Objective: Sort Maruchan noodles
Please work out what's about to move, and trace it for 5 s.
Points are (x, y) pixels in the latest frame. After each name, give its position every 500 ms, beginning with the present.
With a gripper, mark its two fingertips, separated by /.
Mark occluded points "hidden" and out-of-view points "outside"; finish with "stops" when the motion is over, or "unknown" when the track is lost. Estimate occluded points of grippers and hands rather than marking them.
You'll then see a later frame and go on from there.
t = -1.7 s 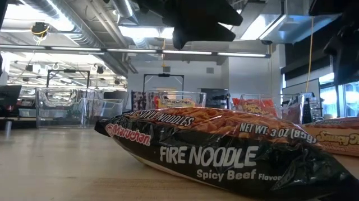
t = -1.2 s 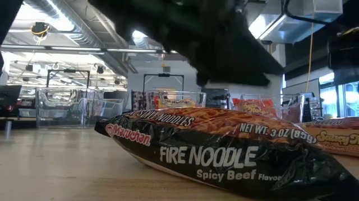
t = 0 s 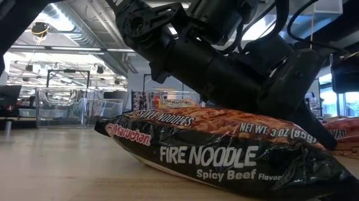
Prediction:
orange Saucy Noodles packet: (340, 136) (340, 134) (339, 132) (337, 122) (331, 105) (317, 72) (276, 42) (259, 50) (266, 78) (268, 98) (266, 109)
robot's left gripper: (311, 148)/(332, 150) (308, 148)/(328, 148) (311, 143)/(330, 143) (308, 139)/(327, 139) (300, 115)/(317, 115) (251, 79)/(255, 76) (202, 60)/(199, 51) (174, 57)/(172, 51) (175, 57)/(173, 51) (177, 51)/(176, 45) (177, 50)/(175, 44)
robot's right gripper: outside outside (354, 101)/(352, 140) (355, 109)/(352, 133) outside/(356, 120) (335, 69)/(326, 78) (271, 42)/(269, 45) (249, 43)/(249, 43) (266, 79)/(264, 80) (273, 103)/(270, 104) (268, 113)/(264, 112)

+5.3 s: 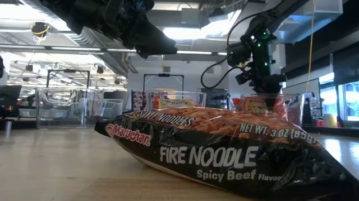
black Fire Noodle packet: hidden hidden hidden hidden hidden hidden (255, 133) (257, 131) (256, 129) (254, 126) (251, 120)
robot's left gripper: (177, 51)/(175, 45) (177, 51)/(175, 45) (177, 54)/(177, 50) (177, 67)/(178, 63) (184, 92)/(187, 87) (202, 108)/(205, 104) (221, 79)/(226, 71) (239, 127)/(247, 126) (237, 130)/(245, 130) (236, 130)/(244, 130) (238, 124)/(245, 121)
robot's right gripper: (268, 110)/(264, 108) (271, 105)/(267, 103) (269, 83)/(268, 85) (249, 80)/(247, 85) (255, 103)/(250, 108) (265, 104)/(258, 117) (283, 77)/(275, 95) (281, 103)/(282, 121) (264, 104)/(268, 130) (251, 105)/(254, 132) (245, 112)/(245, 121)

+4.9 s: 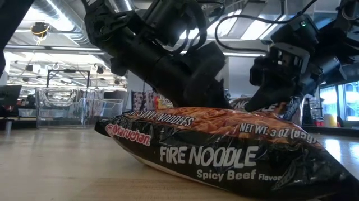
black Fire Noodle packet: (252, 121) (242, 112) (231, 98) (227, 91) (223, 84) (224, 87) (223, 88) (194, 69) (158, 58) (153, 48) (167, 46)
robot's left gripper: (237, 130)/(246, 129) (218, 75)/(222, 66) (224, 42)/(228, 27) (225, 36)/(232, 19) (237, 56)/(243, 40) (227, 88)/(233, 76) (228, 84)/(230, 80) (190, 62)/(190, 58) (163, 50)/(162, 46) (152, 45)/(151, 41) (160, 46)/(160, 42)
robot's right gripper: (245, 111)/(245, 124) (240, 106)/(239, 113) (227, 84)/(224, 88) (228, 87)/(225, 90) (228, 86)/(225, 90) (228, 88)/(225, 91) (231, 82)/(226, 90) (253, 33)/(240, 52) (245, 42)/(237, 57) (206, 48)/(209, 63) (166, 58)/(173, 68)

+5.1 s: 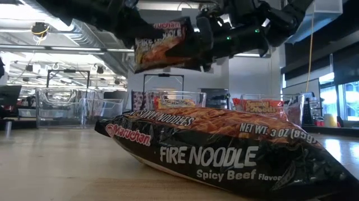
black Fire Noodle packet: (169, 45) (167, 44) (165, 53) (163, 58) (161, 58) (152, 57) (118, 56) (102, 73) (105, 91) (108, 107) (111, 113)
clear plastic bin: (79, 108) (79, 108) (79, 108) (79, 108) (79, 108) (79, 108) (79, 108) (79, 108) (81, 108) (83, 108) (89, 108)
robot's left gripper: (162, 40)/(162, 36) (164, 33)/(165, 28) (153, 30)/(154, 19) (159, 54)/(160, 44) (162, 65)/(162, 58) (156, 62)/(155, 59) (114, 57)/(114, 57) (98, 76)/(98, 77) (104, 95)/(104, 96) (106, 104)/(105, 104) (109, 111)/(109, 111)
robot's right gripper: (165, 54)/(171, 65) (165, 43)/(166, 48) (166, 56)/(168, 60) (165, 66)/(166, 70) (165, 65)/(166, 70) (175, 53)/(174, 66) (192, 61)/(191, 72) (190, 76)/(190, 85) stops

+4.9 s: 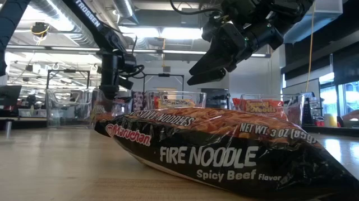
clear plastic bin: (88, 108) (91, 108) (91, 108) (95, 108) stops
robot's left gripper: (109, 110)/(109, 111) (110, 110)/(110, 112) (111, 104)/(111, 106) (112, 102)/(113, 104) (114, 99)/(114, 101) (119, 87)/(120, 89) (136, 49)/(138, 47) (137, 63)/(139, 58) (133, 72)/(134, 67) (142, 76)/(144, 70) (153, 113)/(155, 110)
robot's right gripper: (189, 73)/(188, 83) (190, 72)/(188, 83) (189, 70)/(187, 81) (189, 69)/(187, 81) (188, 69)/(187, 81) (188, 69)/(187, 81) (189, 71)/(189, 84) (190, 97)/(192, 106) (188, 114)/(184, 121) (211, 86)/(205, 98) (215, 98)/(222, 120)

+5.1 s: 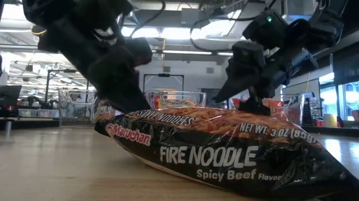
black Fire Noodle packet: hidden (186, 120) (182, 114) (182, 117) (179, 118) (175, 109) (167, 93) (158, 73) (149, 54) stops
robot's left gripper: (154, 123)/(156, 121) (155, 131)/(158, 131) (156, 130)/(159, 131) (158, 128)/(161, 129) (159, 127)/(162, 127) (159, 98)/(161, 94) (146, 65)/(150, 53) (151, 67)/(156, 45) (160, 70)/(164, 47) (161, 66)/(163, 52) (159, 63)/(160, 50)
robot's right gripper: (215, 102)/(224, 125) (205, 100)/(215, 126) (188, 96)/(197, 124) (177, 85)/(186, 115) (172, 109)/(180, 129) (174, 114)/(177, 122) (172, 100)/(173, 106) (164, 76)/(164, 82) (153, 56)/(153, 62) (153, 56)/(153, 63) (162, 50)/(159, 67)

